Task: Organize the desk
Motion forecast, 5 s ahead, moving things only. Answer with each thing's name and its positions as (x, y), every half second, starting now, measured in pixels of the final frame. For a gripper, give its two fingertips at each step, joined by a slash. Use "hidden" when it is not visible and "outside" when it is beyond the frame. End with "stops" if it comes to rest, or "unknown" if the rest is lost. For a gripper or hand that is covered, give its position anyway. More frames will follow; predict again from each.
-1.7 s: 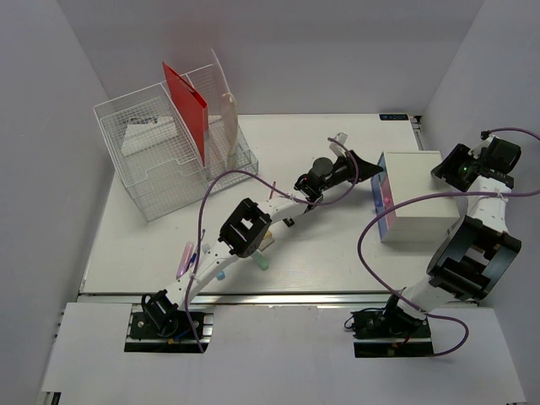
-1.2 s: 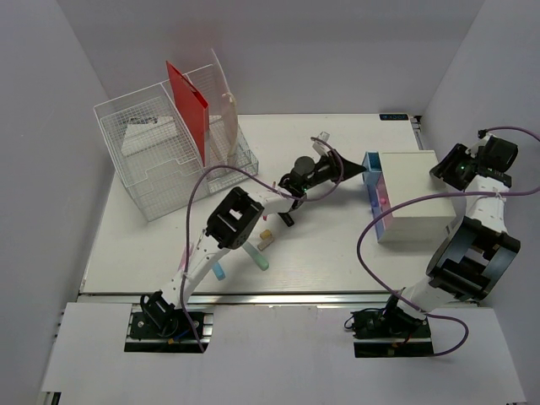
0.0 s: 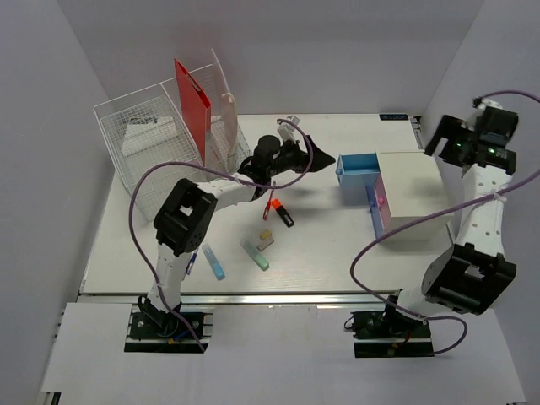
yellow eraser: (266, 235) hidden hidden hidden hidden hidden hidden hidden hidden (348, 172) (348, 172)
robot's left gripper: (318, 159)/(333, 159) (226, 181)/(252, 173) (172, 237)/(197, 219) (170, 237)/(195, 220) (169, 235)/(194, 217) (172, 231)/(197, 214) (201, 216)/(229, 212) (232, 211)/(256, 218) (256, 231)/(275, 245) (259, 239)/(273, 251) (264, 241)/(267, 244)
robot's right gripper: (427, 147)/(455, 157) (299, 186)/(324, 172) (267, 245)/(288, 230) (253, 239)/(272, 226) (260, 236)/(273, 228) (263, 217)/(270, 212) (346, 146)/(356, 146) (349, 157)/(370, 159) (354, 150)/(384, 154) (357, 163)/(386, 168) (359, 165)/(388, 169)

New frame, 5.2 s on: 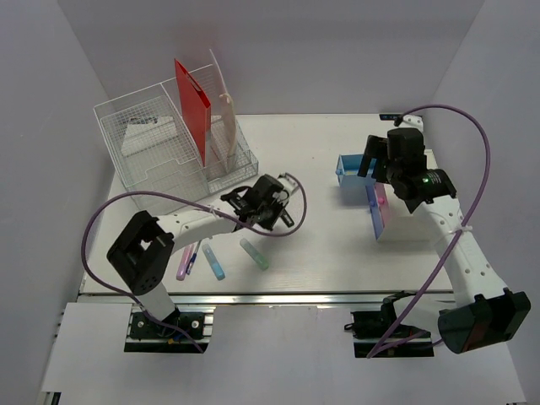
light blue drawer: (358, 170) (358, 170) (358, 170) (358, 170) (360, 169) (365, 169) (372, 168) (385, 167) (391, 167) stops
yellow eraser: (348, 172) (348, 172) hidden hidden hidden hidden (359, 170) hidden hidden hidden hidden
grey eraser: hidden (337, 137) (360, 153) hidden hidden hidden (364, 169) hidden hidden hidden hidden
robot's left gripper: (271, 218)/(275, 221) (330, 143)/(335, 145) (357, 157)/(361, 159) (353, 149)/(372, 163) (306, 156)/(327, 161) (324, 172)/(335, 175) (341, 166)/(354, 170) (360, 172)/(374, 176) (359, 173)/(374, 177) (360, 179)/(367, 189) (368, 195)/(372, 203)
robot's right gripper: (365, 165)/(395, 171) (409, 156)/(438, 172) (426, 156)/(453, 174) (424, 158)/(452, 175) (434, 160)/(461, 174) (425, 165)/(452, 175) (419, 169)/(443, 177) stops

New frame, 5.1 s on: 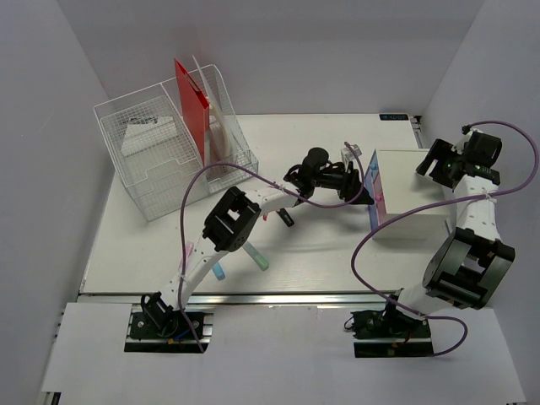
pink drawer: (396, 197) (396, 197) (396, 197) (396, 197) (396, 197) (393, 197) (374, 200) (367, 200) stops
robot's left gripper: (370, 194)/(374, 202) (379, 187)/(383, 194) (378, 192)/(382, 199) (377, 197)/(382, 203) (379, 193)/(383, 198) (379, 196)/(380, 199) (356, 198)/(357, 200) (342, 195)/(350, 208) (284, 166)/(309, 173) (185, 220)/(212, 210) (177, 232)/(204, 222)
robot's right gripper: (418, 168)/(440, 178) (419, 169)/(441, 179) (419, 169)/(441, 179) (419, 169)/(441, 179) (419, 169)/(441, 179) (420, 170)/(441, 179) (424, 174)/(444, 184) (425, 172)/(448, 183) (430, 134)/(461, 142) (284, 161)/(310, 151) (256, 194)/(279, 188)

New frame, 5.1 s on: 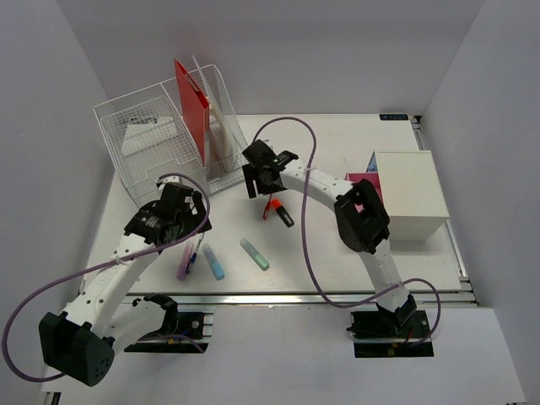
red pen: (269, 201) (266, 201) (262, 198) (323, 178) (362, 186) (366, 198) stops
blue pen: (196, 252) (196, 252) (196, 252) (196, 252) (196, 252) (196, 252) (196, 252) (200, 250) (208, 248) (211, 228) (265, 184)
robot's left gripper: (177, 233)/(204, 224) (178, 232)/(205, 224) (177, 233)/(205, 224) (190, 228)/(216, 221) (195, 230)/(221, 223) (193, 235)/(219, 229) (194, 236)/(215, 232) (202, 234)/(210, 233) (207, 231)/(209, 231) (208, 214)/(210, 214) (246, 154)/(248, 153)
robot's right gripper: (256, 195)/(278, 190) (262, 198)/(270, 197) (258, 196)/(259, 196) (337, 134)/(338, 134) (365, 183)/(366, 183) (363, 181)/(378, 181) (364, 176)/(380, 176) (364, 176)/(380, 176) (368, 177)/(384, 177) (371, 175)/(388, 176) (378, 172)/(396, 174)

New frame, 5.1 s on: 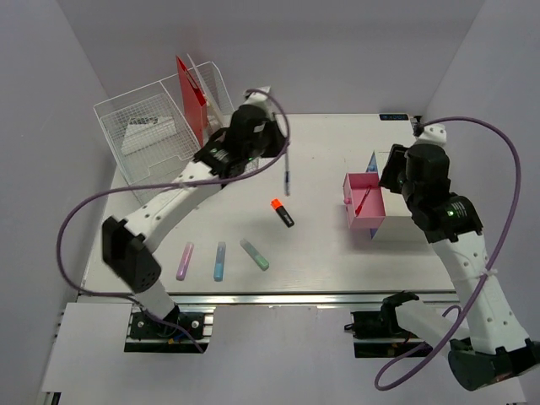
pink drawer: (365, 200) (365, 200) (365, 200) (365, 200) (367, 199) (372, 197) (384, 195) (396, 194) stops
blue pen: (287, 170) (363, 169) (369, 185) (368, 197) (368, 199) (374, 198) hidden hidden hidden hidden hidden
robot's left gripper: (284, 141)/(285, 140) (356, 140)/(358, 139) (364, 161)/(366, 160) (353, 161)/(380, 161) (317, 177)/(339, 182) (337, 190)/(354, 198) (356, 192)/(375, 200) (361, 189)/(380, 196) (332, 182)/(352, 187) (344, 181)/(360, 186) (360, 200)/(370, 206)
robot's right gripper: (385, 169)/(403, 172) (395, 172)/(414, 177) (396, 172)/(417, 179) (395, 171)/(418, 178) (428, 162)/(457, 172) (422, 175)/(445, 184) (425, 175)/(440, 180) (426, 173)/(440, 179) (439, 147)/(465, 157) (421, 164)/(428, 166) (424, 175)/(424, 176)

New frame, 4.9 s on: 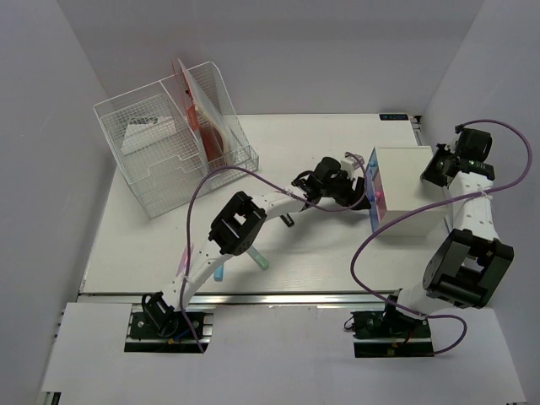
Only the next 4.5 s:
wide dark blue drawer: (391, 198) (391, 198) (391, 198) (391, 198) (391, 198) (390, 198) (386, 199) (369, 201) (358, 203) (357, 203)
robot's left gripper: (359, 199)/(370, 205) (367, 194)/(375, 200) (367, 197)/(374, 203) (369, 196)/(374, 201) (369, 198)/(374, 202) (371, 197)/(373, 199) (368, 198)/(370, 199) (343, 197)/(344, 199) (328, 196)/(338, 205) (289, 169)/(307, 175)
robot's right gripper: (424, 176)/(424, 176) (424, 175)/(424, 175) (425, 175)/(425, 175) (426, 175)/(426, 175) (426, 175)/(426, 175) (426, 175)/(426, 175) (427, 175)/(427, 175) (429, 175)/(429, 175) (430, 176)/(432, 176) (377, 148)/(407, 147)

